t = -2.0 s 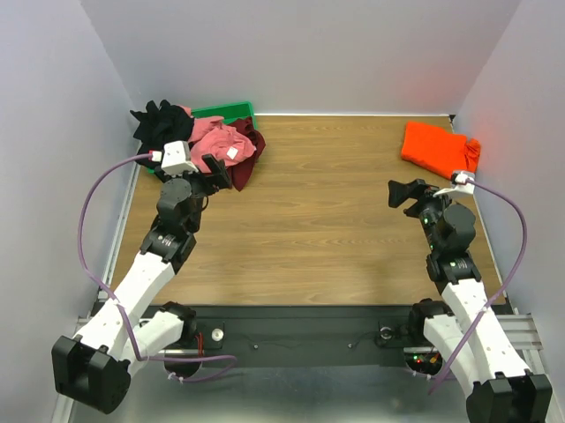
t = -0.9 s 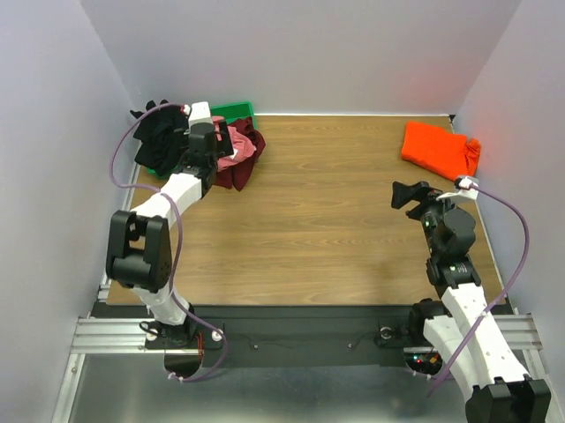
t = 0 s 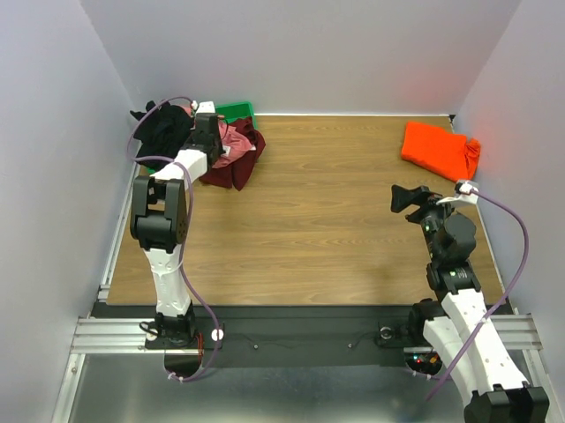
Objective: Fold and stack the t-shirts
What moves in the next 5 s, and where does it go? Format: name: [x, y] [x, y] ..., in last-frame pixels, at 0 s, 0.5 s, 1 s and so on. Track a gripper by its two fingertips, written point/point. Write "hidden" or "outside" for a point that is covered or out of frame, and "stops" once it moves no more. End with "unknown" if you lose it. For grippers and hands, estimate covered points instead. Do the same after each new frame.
salmon pink t-shirt: [217, 139] [215, 119] [217, 93] [229, 69] [274, 72] [311, 190] [319, 219] [319, 219] [319, 219] [319, 219] [319, 212]
robot's left gripper: [214, 147]/[214, 147] [210, 95]/[211, 95] [212, 68]/[213, 68] [206, 14]/[208, 14] [254, 14]/[256, 15] [255, 124]/[278, 127] [249, 174]/[276, 174] [314, 172]/[340, 180] [321, 185]/[342, 191] [329, 183]/[330, 184] [298, 143]/[299, 143]
robot's right gripper: [394, 184]/[419, 192] [394, 184]/[419, 192] [393, 185]/[418, 191] [393, 185]/[418, 191] [392, 186]/[417, 192] [391, 186]/[416, 192] [373, 199]/[396, 205] [366, 205]/[389, 210] [366, 206]/[389, 211] [363, 208]/[386, 214] [342, 226]/[357, 227]

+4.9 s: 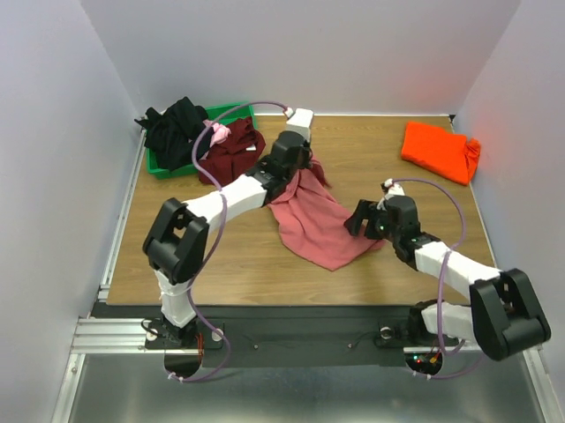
salmon pink t-shirt: [320, 218] [314, 190] [297, 193] [293, 195] [292, 196] [294, 204] [295, 205] [298, 203] [292, 193] [296, 205] [299, 211]
robot's left gripper: [306, 147]/[307, 147] [265, 139]/[266, 139] [202, 137]/[204, 136] [215, 156]/[216, 156] [215, 159]/[217, 159] [214, 160]/[216, 160] stops
robot's right gripper: [343, 224]/[364, 225] [363, 194]/[363, 194] [361, 188]/[378, 189] [354, 196]/[378, 198] [346, 212]/[347, 212] [332, 239]/[342, 238] [330, 200]/[357, 199] [344, 209]/[354, 208] [356, 185]/[360, 186] [308, 250]/[323, 245] [306, 222]/[333, 217]

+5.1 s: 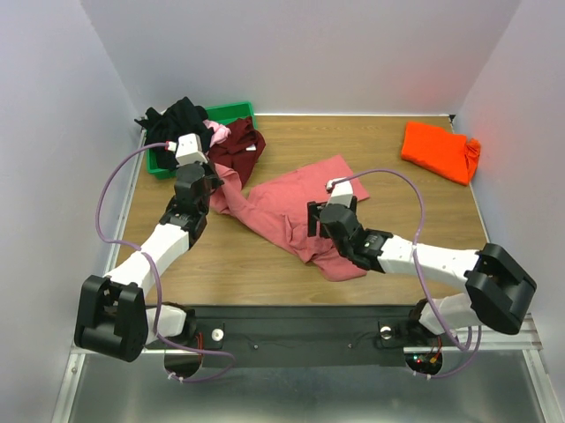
robot's right gripper: [309, 218]/[335, 214] [301, 216]/[322, 212] [320, 212]/[320, 212] [309, 209]/[309, 209] [287, 242]/[312, 229] [280, 253]/[299, 241] [271, 255]/[290, 242] [277, 251]/[295, 240] [276, 260]/[292, 249] [289, 252]/[292, 250] [314, 232]/[314, 232]

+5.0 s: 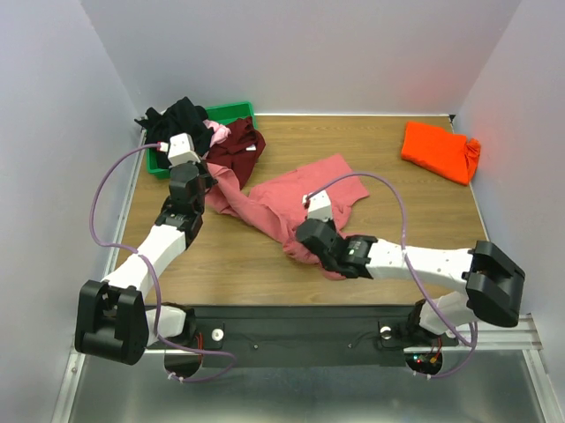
salmon pink t-shirt: [298, 209] [301, 199] [292, 152] [294, 178] [323, 214] [327, 180] [330, 146] [340, 195] [292, 220] [314, 201] [315, 207]
robot's left gripper: [203, 163]/[204, 162] [188, 148]/[190, 147] [141, 107]/[143, 107] [101, 116]/[104, 117] [166, 65]/[168, 65] [213, 79]/[215, 79] [165, 67]/[167, 68] [149, 80]/[151, 81] [218, 57]/[220, 58] [209, 83]/[234, 77] [199, 136]/[226, 127]
robot's right gripper: [317, 229]/[317, 229] [381, 154]/[381, 154] [447, 92]/[447, 92] outside [481, 91]/[481, 91] [432, 92]/[432, 92] [517, 98]/[517, 98] outside [432, 110]/[432, 110] [411, 95]/[444, 102] [383, 141]/[411, 147]

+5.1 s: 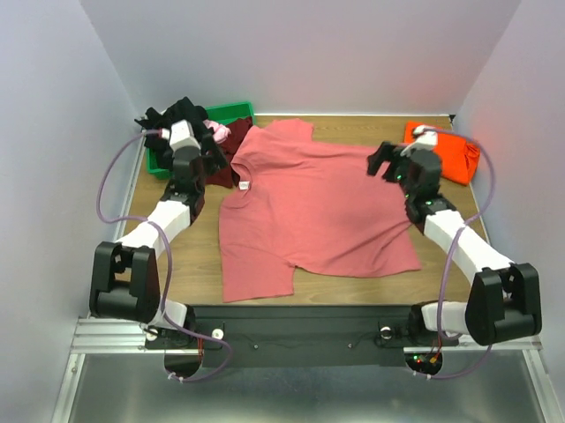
salmon pink t-shirt: [315, 208] [315, 208] [315, 208] [319, 202] [322, 197] stops
robot's left gripper: [194, 161]/[221, 150] [197, 191]/[224, 178] [200, 192]/[226, 179] [202, 193]/[228, 180] [224, 207]/[249, 197] [235, 243]/[260, 233] [238, 257]/[264, 247] [234, 268]/[259, 258] [245, 265]/[255, 261] [259, 254]/[259, 254] [258, 216]/[258, 216]
robot's right gripper: [366, 158]/[394, 161] [304, 211]/[328, 204] [284, 219]/[308, 208] [279, 202]/[304, 194] [292, 190]/[318, 184] [292, 197]/[317, 190] [301, 195]/[327, 188] [310, 196]/[336, 190] [315, 193]/[341, 189] [325, 205]/[352, 202] [336, 226]/[363, 227]

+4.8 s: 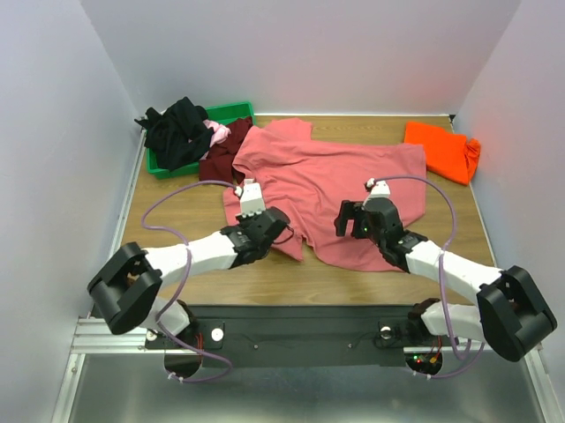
robot's left gripper: [260, 225]/[260, 225] [248, 212]/[248, 212] [240, 202]/[240, 202] [241, 205]/[241, 205] [242, 203]/[242, 203] [242, 203]/[242, 203] [241, 202]/[241, 202] [232, 200]/[232, 200] [227, 207]/[227, 207] [223, 216]/[223, 216] [238, 209]/[238, 209]
robot's right gripper: [335, 221]/[362, 221] [328, 220]/[355, 220] [322, 214]/[350, 212] [361, 241]/[391, 249] [384, 241]/[407, 259] [380, 255]/[396, 268] [388, 260]/[388, 260] [400, 223]/[400, 223] [418, 218]/[418, 218] [428, 228]/[428, 228] [423, 231]/[423, 231]

